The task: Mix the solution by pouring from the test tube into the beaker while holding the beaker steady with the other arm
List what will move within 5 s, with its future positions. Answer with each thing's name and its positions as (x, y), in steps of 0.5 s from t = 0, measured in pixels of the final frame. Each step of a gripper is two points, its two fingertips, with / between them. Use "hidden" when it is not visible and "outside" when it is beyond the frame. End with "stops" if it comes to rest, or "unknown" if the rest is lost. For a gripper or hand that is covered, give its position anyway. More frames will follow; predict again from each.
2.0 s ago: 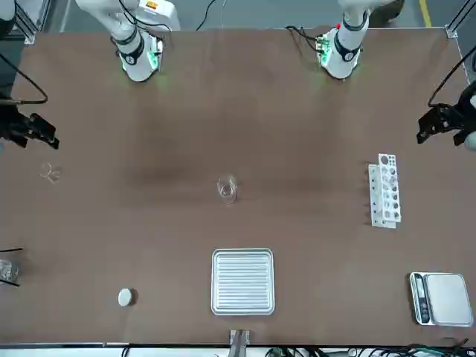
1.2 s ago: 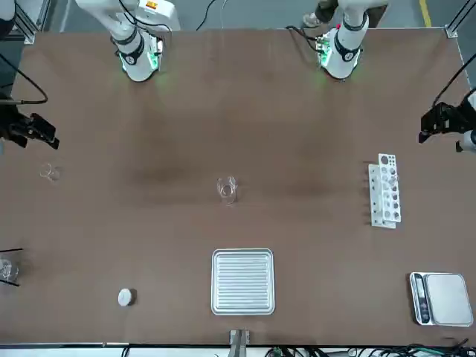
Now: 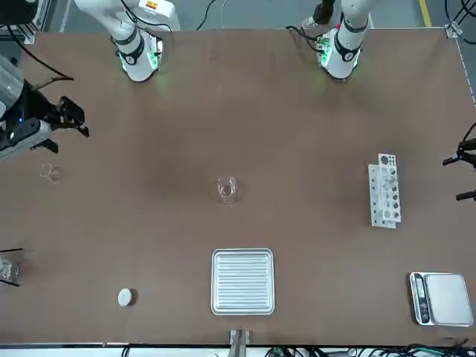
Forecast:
left gripper: (88, 136)/(57, 152) (91, 138)/(64, 167) (121, 165)/(105, 199) (145, 173)/(137, 207) (167, 179)/(163, 212) (193, 177)/(190, 206) (205, 171)/(203, 199) (209, 173)/(206, 201) (213, 175)/(209, 203) (215, 179)/(211, 206) (217, 183)/(212, 210)
right gripper: (443, 164)/(456, 199) (428, 166)/(434, 201) (419, 167)/(422, 200) (412, 165)/(415, 195) (400, 169)/(403, 197) (392, 175)/(394, 199) (387, 178)/(389, 197) (385, 177)/(387, 195) (383, 177)/(385, 193) (384, 178)/(386, 192) (386, 178)/(388, 191)

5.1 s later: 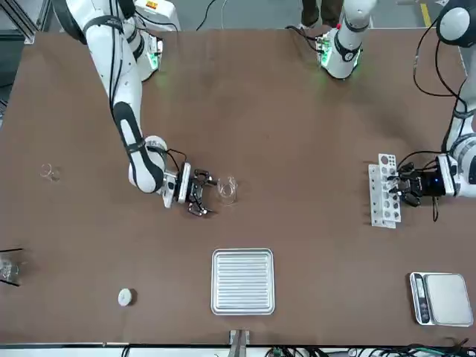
clear glass test tube: (388, 183) (388, 183) (388, 183) (388, 183) (390, 182) (392, 181) (394, 180) (394, 180) (395, 180) (398, 179) (401, 179)
left gripper: (217, 184)/(213, 211) (220, 182)/(216, 210) (221, 181)/(217, 209) (223, 179)/(220, 207) (226, 178)/(223, 205) (227, 177)/(226, 203) stops
right gripper: (387, 178)/(389, 191) (386, 180)/(388, 190) (386, 181)/(388, 188) (387, 180)/(388, 188) (389, 178)/(391, 187) (391, 176)/(392, 184) (392, 174)/(394, 182) (393, 173)/(394, 181) (395, 173)/(396, 181) (397, 171)/(399, 180) (400, 170)/(402, 179)

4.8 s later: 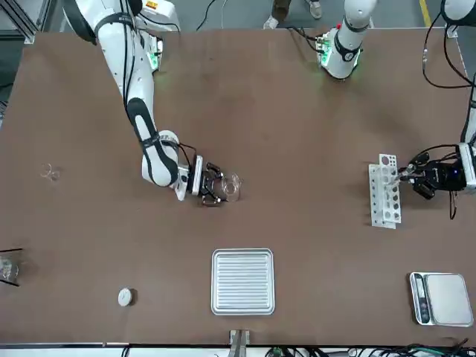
clear glass test tube: (399, 179) (402, 179) (394, 181) (371, 188) (339, 193) (310, 194) (291, 196) (271, 196) (253, 187) (246, 183) (246, 182)
right gripper: (399, 170)/(400, 179) (403, 170)/(404, 179) (393, 172)/(394, 181) (370, 178)/(370, 187) (336, 185)/(334, 193) (306, 190)/(304, 198) (284, 194)/(283, 202) (263, 195)/(262, 203) (248, 183)/(247, 191) (242, 178)/(241, 187) (241, 178)/(240, 187)

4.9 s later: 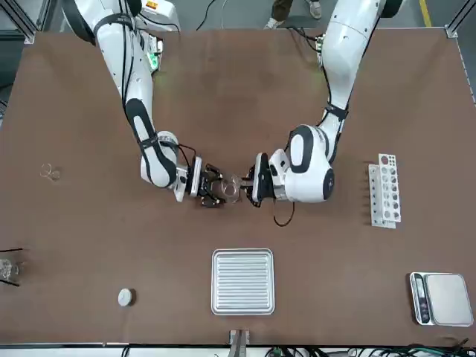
clear glass test tube: (245, 182) (247, 183) (248, 184) (249, 185) (249, 186) (251, 187) stops

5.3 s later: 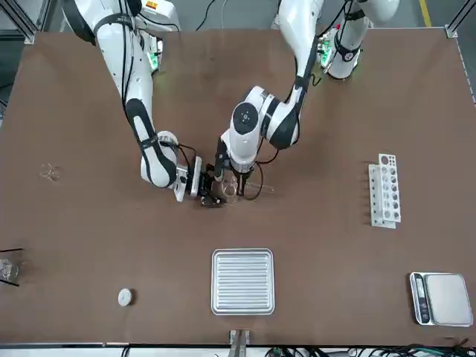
clear glass test tube: (254, 186) (255, 187) (256, 188) (256, 190) (256, 191) (256, 190) (256, 190) (257, 190) (270, 193) (294, 203) (339, 214)
right gripper: (240, 180)/(240, 190) (241, 181)/(240, 191) (242, 181)/(241, 191) (241, 183)/(241, 192) (241, 184)/(240, 193) (241, 184)/(239, 193) (240, 184)/(239, 193) (241, 183)/(240, 192) (255, 188)/(255, 197) (279, 197)/(279, 206) (318, 204)/(317, 213)

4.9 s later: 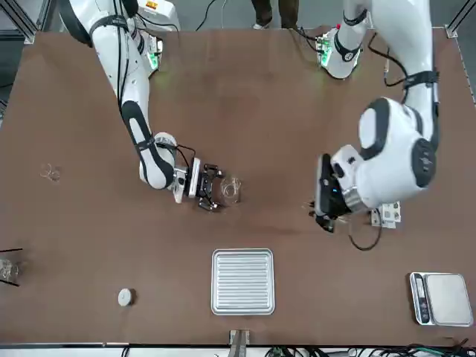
clear glass test tube: (333, 215) (363, 208) (377, 198) (390, 186) (399, 175) (406, 176) (404, 176) (399, 177) (396, 178) (393, 180) (391, 181)
left gripper: (226, 176)/(223, 207) (225, 180)/(222, 209) (219, 182)/(215, 211) (208, 185)/(202, 215) (194, 193)/(187, 224) (178, 215)/(166, 245) (158, 232)/(139, 257) (150, 240)/(127, 253) (144, 240)/(120, 241) (131, 230)/(109, 227) (117, 218)/(97, 213)
right gripper: (311, 205)/(310, 214) (347, 201)/(344, 210) (371, 186)/(369, 194) (394, 165)/(393, 174) (404, 163)/(405, 172) (410, 166)/(411, 175) (407, 167)/(407, 176) (402, 168)/(403, 176) (399, 170)/(400, 178) (396, 172)/(397, 180) (393, 174)/(394, 182)

